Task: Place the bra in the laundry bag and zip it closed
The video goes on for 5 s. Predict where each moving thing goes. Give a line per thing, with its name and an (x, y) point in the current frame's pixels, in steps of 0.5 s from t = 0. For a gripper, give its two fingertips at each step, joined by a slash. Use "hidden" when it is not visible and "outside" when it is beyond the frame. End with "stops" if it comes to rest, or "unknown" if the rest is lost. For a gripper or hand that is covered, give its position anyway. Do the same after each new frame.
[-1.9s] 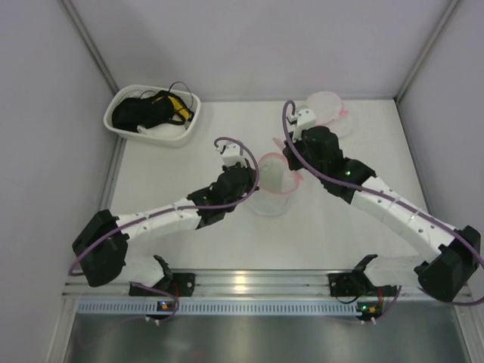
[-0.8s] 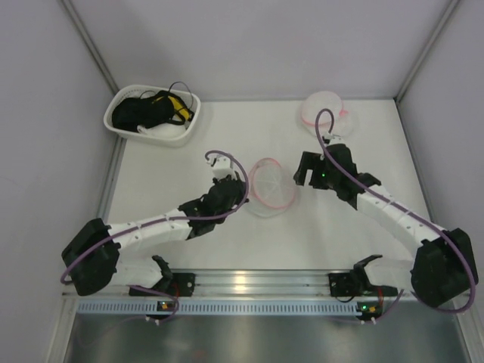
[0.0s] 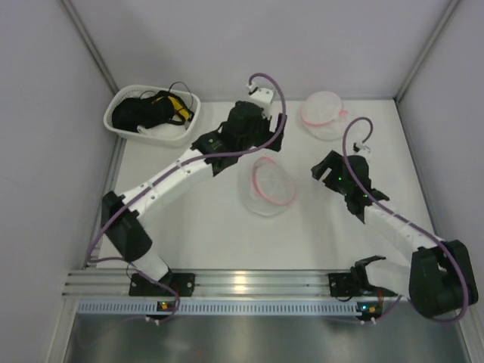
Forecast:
white mesh laundry bag with pink zipper: (270, 188) (270, 188) (270, 187) (273, 186) (273, 186) (271, 188) (267, 192) (264, 193) (260, 193) (259, 193) (256, 192)
robot's left gripper: (257, 126)/(284, 135) (275, 146)/(293, 160) (277, 162)/(283, 167) (270, 165)/(270, 165) (270, 157)/(270, 157) (265, 165)/(265, 165) (256, 171)/(256, 171) (252, 169)/(252, 169) (230, 154)/(251, 159) (246, 169)/(265, 169) (236, 181)/(256, 180)
robot's right gripper: (314, 168)/(331, 177) (344, 168)/(361, 181) (339, 172)/(355, 184) (334, 171)/(350, 182) (310, 172)/(325, 178) (294, 149)/(309, 151) (278, 157)/(288, 158) (281, 176)/(281, 176) (285, 172)/(285, 172) (270, 188)/(270, 188) (268, 194)/(268, 194)

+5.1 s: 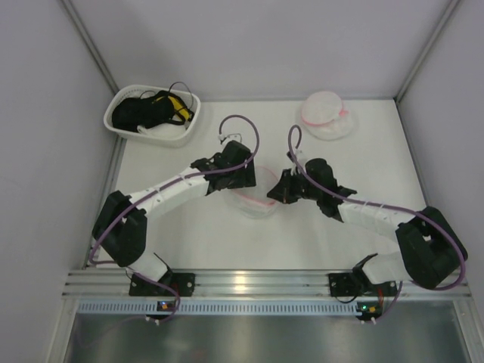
white mesh laundry bag with pink zipper: (255, 192) (253, 193) (256, 193) (259, 194) (265, 194) (272, 194) (272, 190) (266, 182) (266, 193) (268, 197) (268, 197)
robot's left gripper: (233, 183)/(254, 181) (228, 196)/(249, 191) (234, 192)/(251, 186) (242, 188)/(254, 183) (246, 194)/(259, 189) (261, 183)/(261, 183) (262, 173)/(262, 172) (262, 169)/(262, 169) (252, 189)/(256, 188) (219, 180)/(242, 179) (220, 197)/(236, 182)
robot's right gripper: (267, 195)/(267, 195) (266, 199)/(266, 199) (266, 202)/(266, 202) (266, 203)/(266, 203) (269, 204)/(269, 204) (273, 203)/(273, 203) (292, 182)/(292, 182) (304, 184)/(304, 184) (296, 186)/(299, 186) (286, 185)/(291, 184) (286, 178)/(291, 177)

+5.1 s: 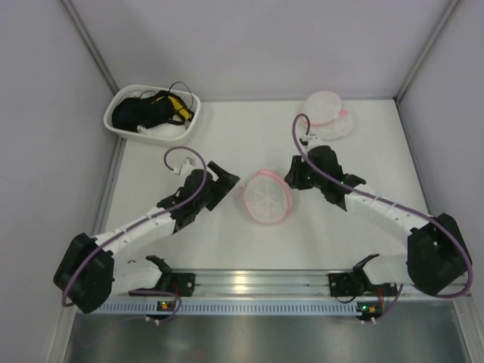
white mesh laundry bag with pink zipper: (268, 197) (268, 197) (268, 197) (266, 197) (257, 193) (253, 193) stops
robot's left gripper: (223, 195)/(238, 178) (239, 188)/(246, 166) (242, 192)/(246, 175) (242, 181)/(242, 181) (244, 160)/(244, 160) (254, 157)/(254, 157) (259, 156)/(259, 156) stops
robot's right gripper: (286, 178)/(291, 177) (288, 177)/(294, 176) (289, 177)/(294, 176) (289, 176)/(294, 176) (284, 165)/(289, 165) (267, 165)/(278, 164) (263, 155)/(275, 154) (261, 165)/(271, 165) (263, 164)/(268, 166) (261, 164)/(272, 170) (266, 170)/(269, 171)

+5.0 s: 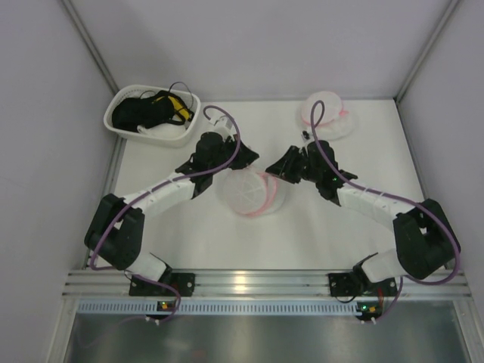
robot's right gripper: (266, 170)/(269, 171) (266, 161)/(275, 165) (260, 166)/(269, 170) (263, 170)/(264, 170) (262, 164)/(270, 168) (262, 165)/(269, 169) (257, 169)/(264, 174) (256, 170)/(265, 176) (260, 173)/(261, 174) (263, 169)/(267, 171) (261, 168)/(268, 171)

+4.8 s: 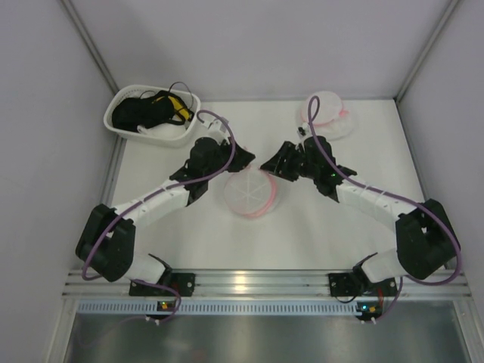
white mesh laundry bag with pink zipper: (250, 193) (251, 193) (251, 193) (251, 193) (253, 189) (258, 190) (257, 195) (248, 202) (248, 205) stops
robot's left gripper: (255, 156)/(255, 156) (255, 157)/(255, 157) (255, 156)/(255, 156) (255, 157)/(255, 157) (250, 152)/(250, 152) (237, 158)/(237, 158) (229, 172)/(229, 172) (222, 179)/(225, 179) (227, 169)/(248, 172) (245, 181)/(262, 191) (259, 192)/(259, 192)
robot's right gripper: (261, 167)/(268, 170) (261, 170)/(267, 172) (262, 167)/(265, 169) (264, 168)/(264, 168) (272, 165)/(272, 165) (282, 171)/(282, 171) (287, 176)/(287, 176) (292, 179)/(292, 179) (284, 176)/(284, 176) (300, 177)/(300, 177) (291, 179)/(292, 180)

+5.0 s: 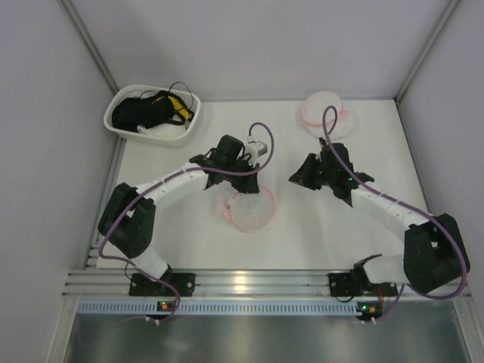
white mesh laundry bag with pink zipper: (248, 206) (250, 197) (251, 195) (253, 194) (253, 194) (253, 194) (253, 194) (254, 194) (263, 191) (271, 190) (271, 187)
robot's left gripper: (259, 191)/(259, 192) (262, 185)/(262, 185) (261, 181)/(261, 181) (262, 180)/(263, 180) (262, 178)/(262, 178) (263, 178)/(263, 178) (263, 179)/(263, 179) (252, 175)/(253, 175) (237, 175)/(259, 182) (259, 153)/(277, 171) (270, 162)/(281, 178)
robot's right gripper: (290, 179)/(291, 179) (276, 176)/(283, 181) (273, 171)/(282, 180) (271, 164)/(278, 175) (269, 165)/(274, 175) (270, 168)/(272, 172) (272, 170)/(272, 171) (275, 168)/(275, 168) (284, 166)/(284, 166) (282, 156)/(282, 156) (279, 155)/(279, 155)

